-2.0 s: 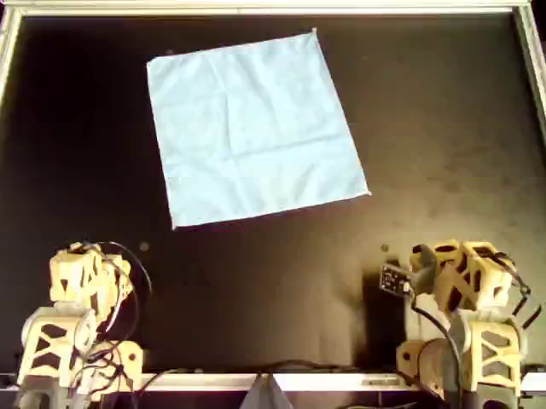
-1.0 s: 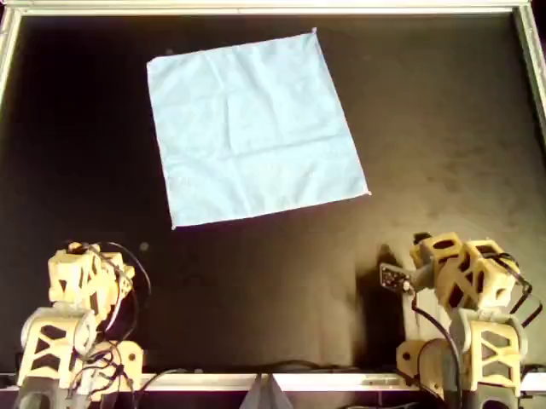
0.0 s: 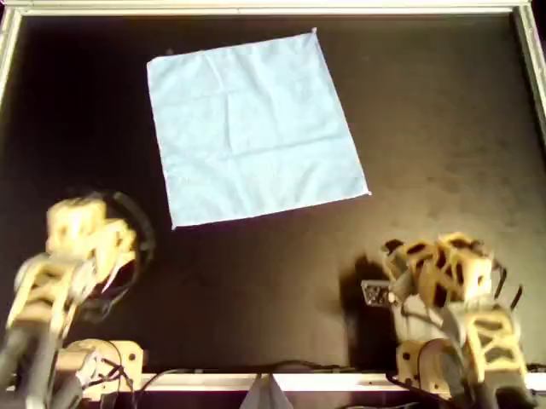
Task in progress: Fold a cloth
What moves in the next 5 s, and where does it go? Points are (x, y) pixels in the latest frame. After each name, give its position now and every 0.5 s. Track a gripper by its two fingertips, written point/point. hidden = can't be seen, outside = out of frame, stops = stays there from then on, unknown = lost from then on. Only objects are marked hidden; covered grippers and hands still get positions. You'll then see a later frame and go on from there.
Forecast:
light blue cloth: (252, 130) (252, 130) (252, 130) (252, 130) (252, 130) (252, 130) (252, 130) (252, 130) (253, 131) (259, 136) (267, 144)
left gripper: (109, 239)/(118, 242) (160, 244)/(172, 251) (164, 233)/(179, 244) (165, 224)/(182, 236) (169, 218)/(184, 231) (173, 215)/(186, 227) (177, 214)/(186, 223) (179, 215)/(185, 220) (181, 216)/(184, 218) (181, 216)/(184, 218) (176, 221)/(179, 224)
right gripper: (385, 246)/(392, 242) (371, 225)/(378, 220) (364, 230)/(364, 216) (357, 210)/(358, 197) (352, 199)/(354, 185) (349, 188)/(350, 175) (348, 181)/(349, 170) (349, 181)/(351, 174) (351, 184)/(352, 180) (355, 196)/(357, 191) (359, 213)/(360, 209)

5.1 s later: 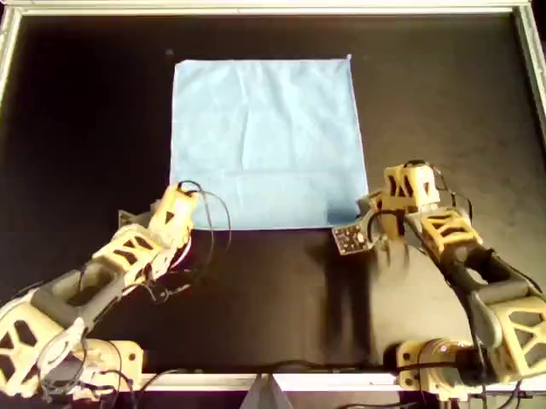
light blue cloth: (268, 146) (268, 142) (268, 138) (265, 121) (265, 112) (266, 108) (266, 103) stops
left gripper: (175, 222)/(178, 225) (177, 205)/(181, 207) (180, 187)/(183, 189) (173, 142)/(176, 144) (183, 107)/(187, 109) (182, 96)/(185, 98) (179, 87)/(183, 88) (175, 84)/(182, 86) (171, 80)/(183, 83) (135, 72)/(148, 75) (71, 60)/(82, 62)
right gripper: (359, 216)/(361, 212) (361, 200)/(363, 195) (362, 183)/(364, 178) (352, 144)/(355, 141) (344, 110)/(347, 107) (347, 99)/(349, 96) (350, 89)/(352, 86) (349, 89)/(351, 82) (348, 89)/(351, 77) (366, 83)/(370, 68) (400, 71)/(404, 55)

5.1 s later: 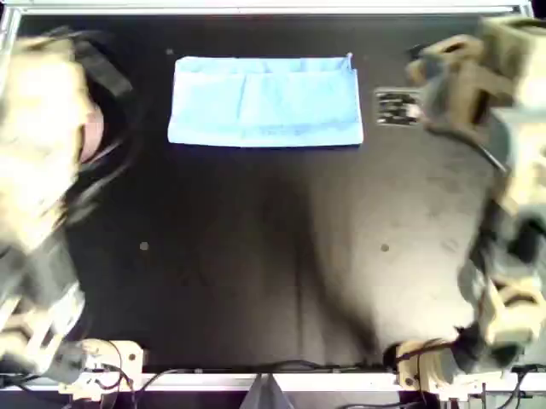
left gripper: (55, 56)/(65, 58) (50, 135)/(60, 137) (52, 199)/(60, 200) (75, 203)/(83, 201) (86, 214)/(93, 213) (101, 225)/(107, 225) (123, 233)/(131, 235) (145, 210)/(156, 214) (160, 177)/(176, 182) (165, 161)/(180, 167) (169, 145)/(184, 152)
right gripper: (409, 68)/(413, 51) (422, 130)/(429, 115) (429, 184)/(439, 172) (411, 206)/(418, 195) (410, 211)/(417, 201) (405, 214)/(410, 206) (387, 212)/(389, 202) (353, 198)/(355, 183) (346, 171)/(348, 157) (345, 158)/(346, 144) (343, 144)/(345, 130)

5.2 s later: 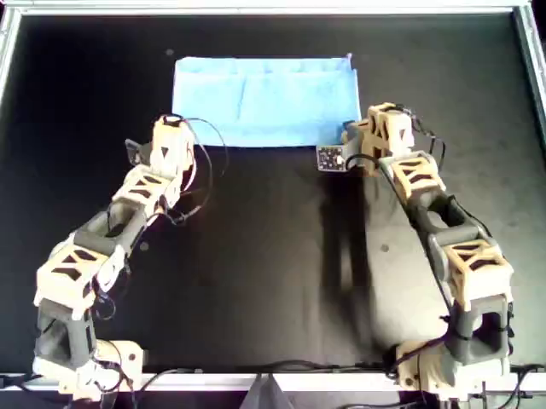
light blue cloth: (266, 103) (266, 103) (266, 103) (266, 103) (266, 103) (264, 110) (261, 118) (264, 134) (263, 150) (267, 168) (264, 179)
left gripper: (171, 139)/(186, 147) (172, 137)/(187, 144) (174, 136)/(185, 141) (177, 136)/(182, 139) (177, 136)/(182, 138) (174, 144)/(179, 146) (171, 153)/(175, 155) (172, 167)/(176, 168) (166, 184)/(170, 186) (171, 206)/(176, 208) (168, 217)/(175, 220)
right gripper: (343, 139)/(345, 124) (343, 139)/(345, 124) (341, 135)/(343, 121) (340, 134)/(343, 126) (340, 134)/(343, 130) (340, 140)/(343, 136) (340, 148)/(343, 143) (347, 165)/(349, 161) (352, 179)/(355, 175) (355, 197)/(357, 193) (350, 210)/(354, 196)

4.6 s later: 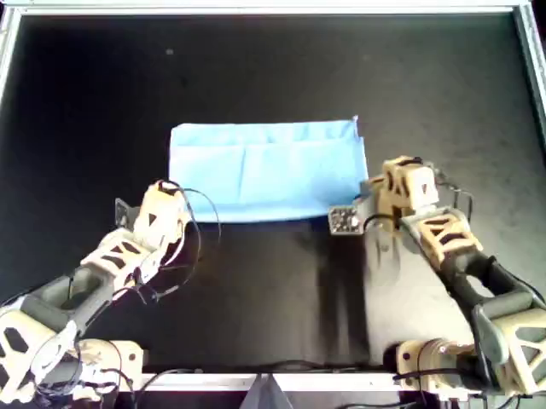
left gripper: (173, 210)/(177, 212) (166, 219)/(175, 222) (155, 217)/(164, 219) (145, 216)/(153, 216) (115, 200)/(123, 200) (99, 201)/(107, 200) (106, 211)/(114, 209) stops
right gripper: (355, 201)/(357, 197) (349, 212)/(353, 196) (357, 217)/(361, 202) (366, 221)/(369, 208) (406, 208)/(413, 199) (395, 216)/(402, 209) (369, 239)/(373, 226) (364, 234)/(367, 221) (359, 221)/(363, 206) (348, 226)/(348, 212) (349, 226)/(350, 214)

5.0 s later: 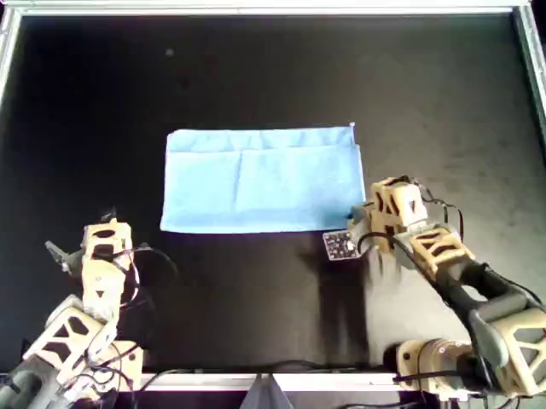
light blue cloth: (264, 181) (264, 180) (264, 180) (254, 178) (237, 176) (215, 179) (210, 181) stops
left gripper: (107, 211)/(114, 210) (107, 211)/(114, 210) (107, 211)/(114, 210) (107, 211)/(114, 210) (107, 211)/(114, 210) (107, 211)/(114, 210) (107, 211)/(114, 210) (107, 211)/(114, 210) (102, 211)/(109, 210) (68, 208)/(76, 206) (87, 195)/(94, 194)
right gripper: (349, 226)/(350, 214) (346, 217)/(346, 205) (346, 216)/(348, 211) (322, 204)/(323, 200) (270, 188)/(272, 184) (202, 187)/(204, 183) (183, 199)/(185, 195) (180, 210)/(175, 193) (238, 146)/(236, 132) (349, 167)/(351, 150) (407, 186)/(413, 177)

